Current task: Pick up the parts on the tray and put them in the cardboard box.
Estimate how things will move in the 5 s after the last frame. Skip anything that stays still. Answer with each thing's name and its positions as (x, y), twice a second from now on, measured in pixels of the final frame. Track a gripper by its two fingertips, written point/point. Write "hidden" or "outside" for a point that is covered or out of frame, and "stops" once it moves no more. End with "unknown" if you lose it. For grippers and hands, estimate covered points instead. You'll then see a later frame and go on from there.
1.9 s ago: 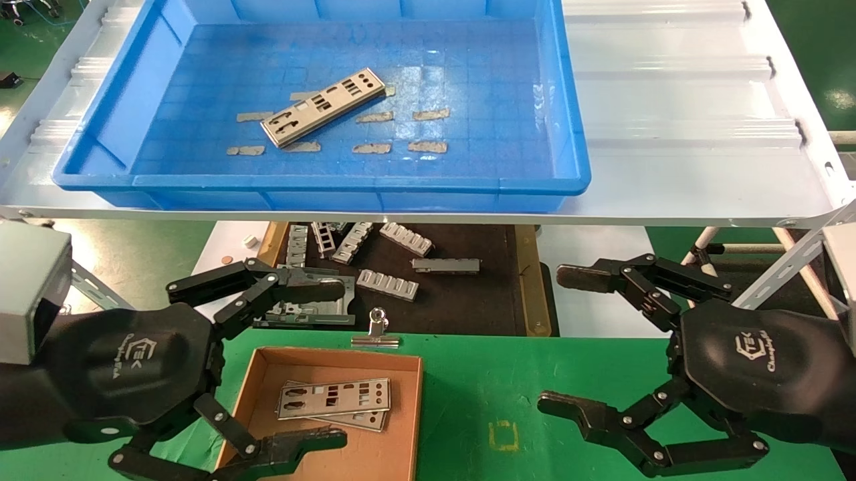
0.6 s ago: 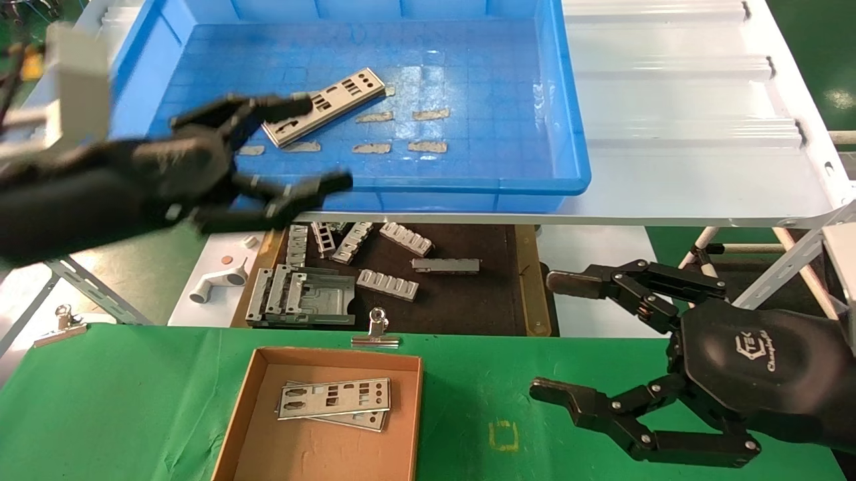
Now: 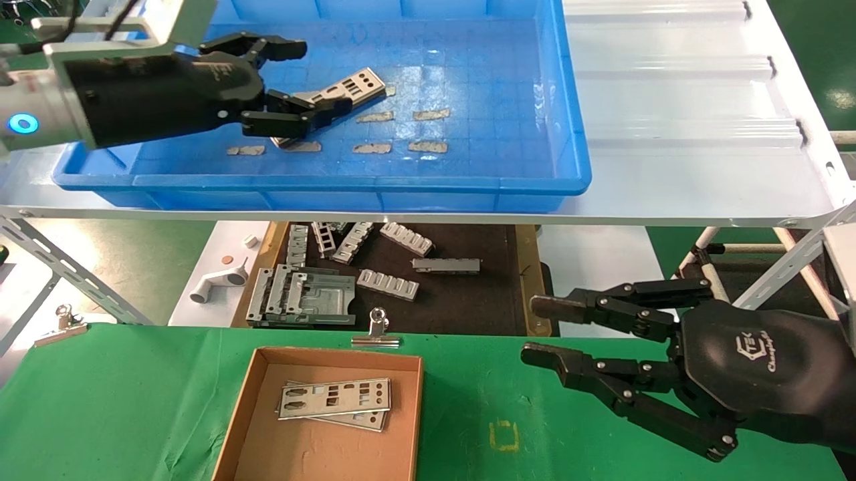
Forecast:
left gripper: (306, 48)/(352, 104) (309, 68)/(352, 123) (314, 71)/(354, 120) (324, 71)/(350, 101) (333, 78)/(347, 95) (330, 56)/(345, 72) (311, 32)/(345, 61) (305, 47)/(348, 89) (310, 65)/(353, 112) (317, 72)/(353, 110) (326, 77)/(352, 104)
right gripper: (531, 306)/(522, 353) (527, 321)/(524, 334) stops

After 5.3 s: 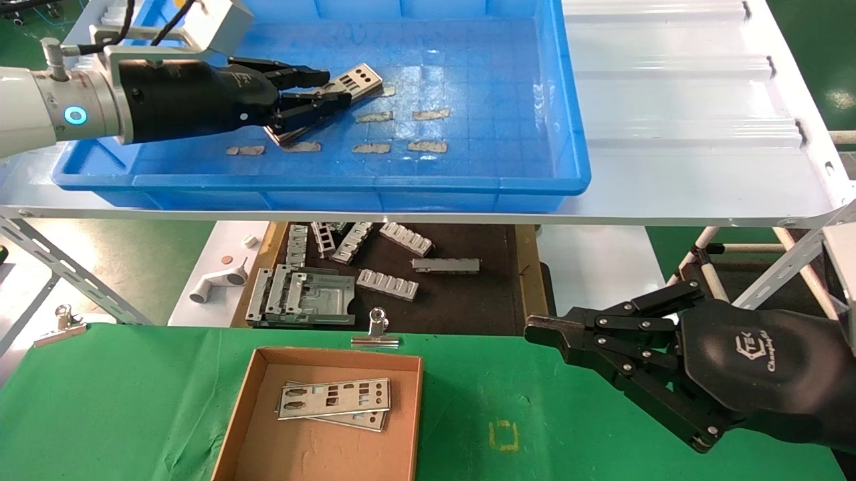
silver metal I/O shield plate: (322, 103) (325, 83) (353, 164) (349, 384) (343, 395) (338, 394) (332, 393) stops
left gripper: (330, 77)/(352, 99) (334, 58)/(352, 88) (363, 136)/(366, 186) (361, 350)/(349, 414) (361, 376)/(352, 417) (359, 368)/(355, 419) (357, 360)/(357, 420) (355, 330)/(370, 416) (367, 312)/(382, 405) (360, 286)/(375, 405) (351, 285)/(359, 423)
right gripper: (527, 322)/(524, 333) (527, 322)/(524, 333) (527, 322)/(524, 333) (527, 322)/(524, 333) (527, 322)/(524, 333) (527, 322)/(524, 333) (527, 322)/(524, 333) (528, 316)/(522, 341) (536, 297)/(524, 366) (549, 281)/(533, 391) (554, 277)/(537, 398)

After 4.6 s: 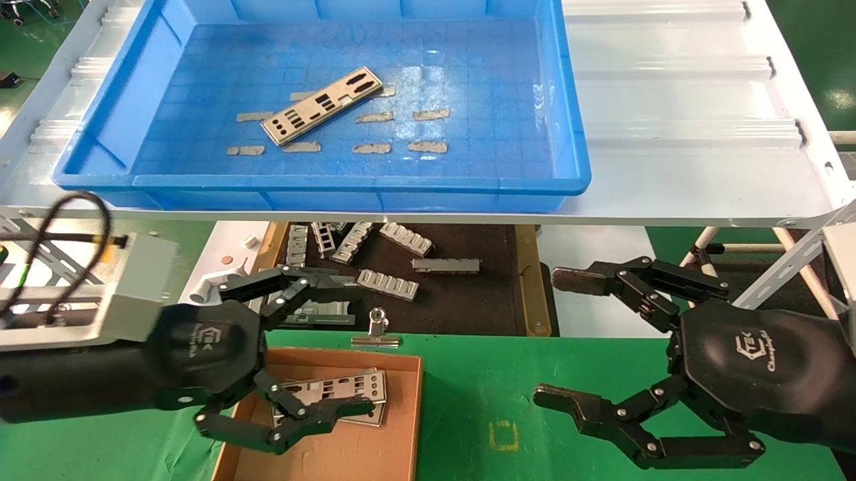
left gripper: (357, 281)/(373, 406) (350, 287)/(356, 428) (344, 290)/(344, 444) stops

